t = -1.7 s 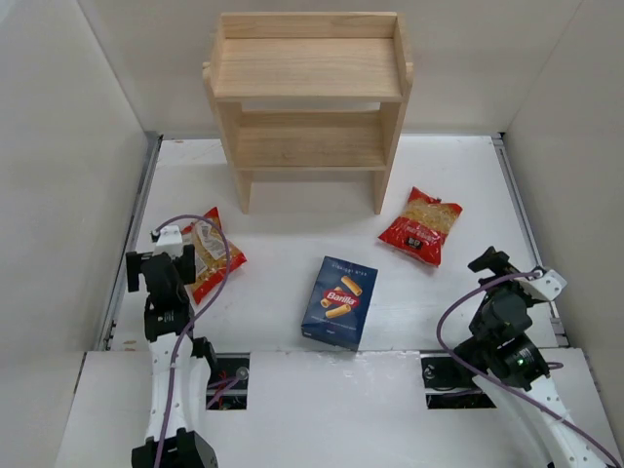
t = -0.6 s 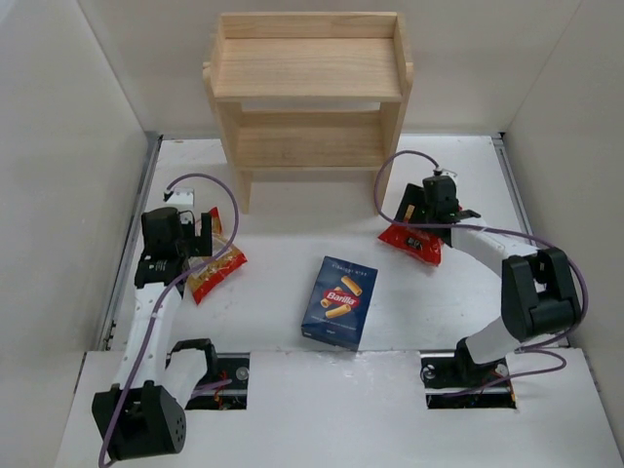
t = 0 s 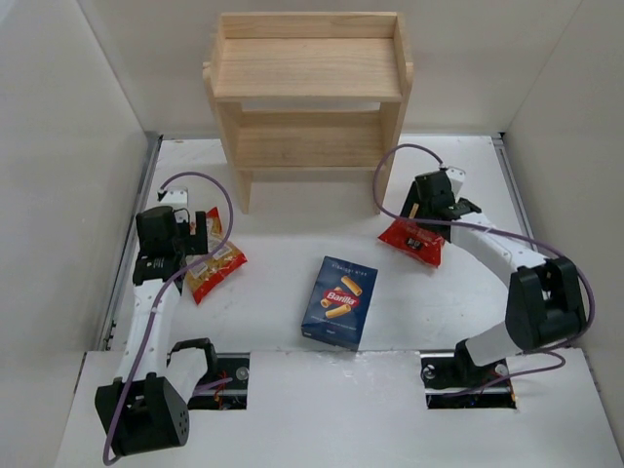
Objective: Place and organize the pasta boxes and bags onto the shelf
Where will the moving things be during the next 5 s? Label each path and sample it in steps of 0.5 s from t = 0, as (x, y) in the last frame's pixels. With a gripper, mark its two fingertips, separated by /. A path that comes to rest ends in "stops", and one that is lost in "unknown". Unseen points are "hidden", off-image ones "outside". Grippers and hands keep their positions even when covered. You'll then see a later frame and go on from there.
red pasta bag with black label: (421, 227) (419, 226) (431, 220) (486, 109) (411, 19) (346, 40) (334, 51) stops
red pasta bag with white labels: (208, 254) (208, 254) (208, 254) (208, 254) (208, 254) (208, 254) (208, 254) (202, 251) (194, 248) (184, 226) (210, 155)
robot's left gripper: (159, 239)/(196, 237) (154, 238)/(191, 235) (149, 236)/(186, 232) (150, 239)/(187, 235) (151, 241)/(188, 235) (154, 255)/(187, 240) (177, 246)/(210, 235) (197, 251)/(220, 244) (201, 244)/(201, 244) (157, 221)/(157, 221) (166, 0)/(167, 0)
robot's right gripper: (410, 215)/(441, 226) (413, 220)/(421, 225) (435, 219)/(435, 220) (490, 134)/(491, 134) outside (329, 42)/(345, 39) (339, 10)/outside (406, 30)/(470, 20) (434, 34)/(499, 27) (419, 48)/(481, 41) (414, 82)/(471, 77)

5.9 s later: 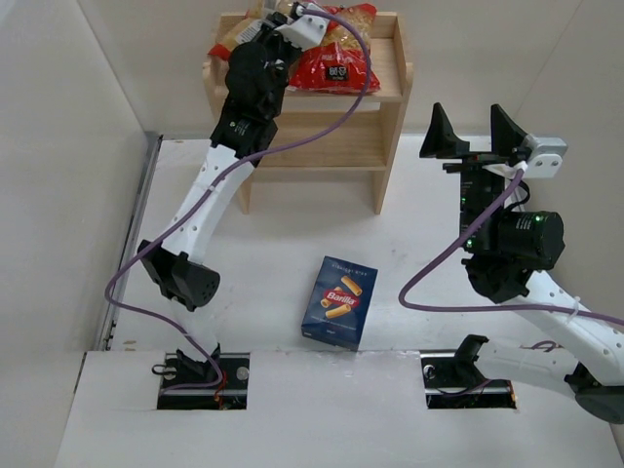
red pasta bag with white labels: (255, 32) (267, 47) stops
blue Barilla pasta box: (339, 303) (339, 303) (339, 303) (334, 308) (319, 316) (308, 311) (300, 297) (321, 283) (334, 265) (334, 209) (323, 147)
robot's left gripper: (270, 15)/(272, 16) outside (35, 44)/(112, 43) (124, 169)/(169, 175) (195, 197)/(232, 212) (216, 213)/(249, 231) (205, 214)/(240, 229) (179, 214)/(216, 225) (170, 218)/(209, 226) (162, 215)/(201, 221) (140, 224)/(182, 225)
robot's right gripper: (439, 102)/(493, 104) (408, 131)/(458, 124) (360, 242)/(389, 244) (338, 268)/(364, 275) (352, 304)/(382, 311) (317, 306)/(338, 316) (321, 290)/(326, 294) (338, 276)/(344, 279) (355, 262)/(359, 266) (350, 207)/(352, 212) (332, 157)/(335, 163)

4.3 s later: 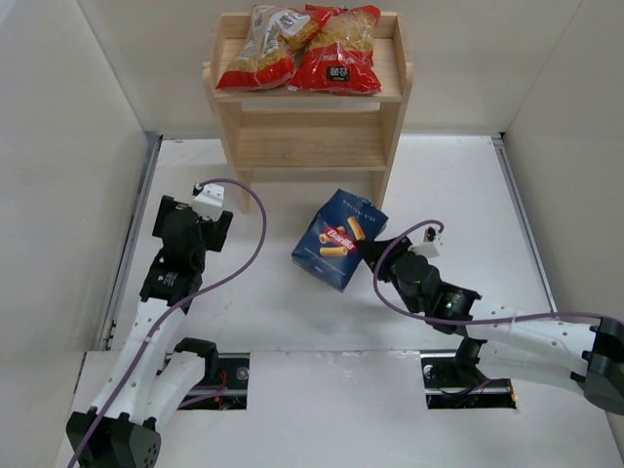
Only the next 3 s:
blue Barilla pasta box: (339, 240) (324, 155) (323, 132) (314, 121) (310, 127) stops
robot's left gripper: (172, 215)/(210, 223) (147, 221)/(188, 224) (137, 231)/(179, 231) (137, 233)/(178, 233) (134, 234)/(176, 233) (133, 237)/(174, 235) (134, 240)/(174, 240)
robot's right gripper: (358, 240)/(362, 245) (344, 164)/(346, 170) (328, 148)/(330, 155) (319, 130)/(320, 137) (314, 110)/(315, 139) (363, 213)/(391, 226) (474, 237)/(512, 252)

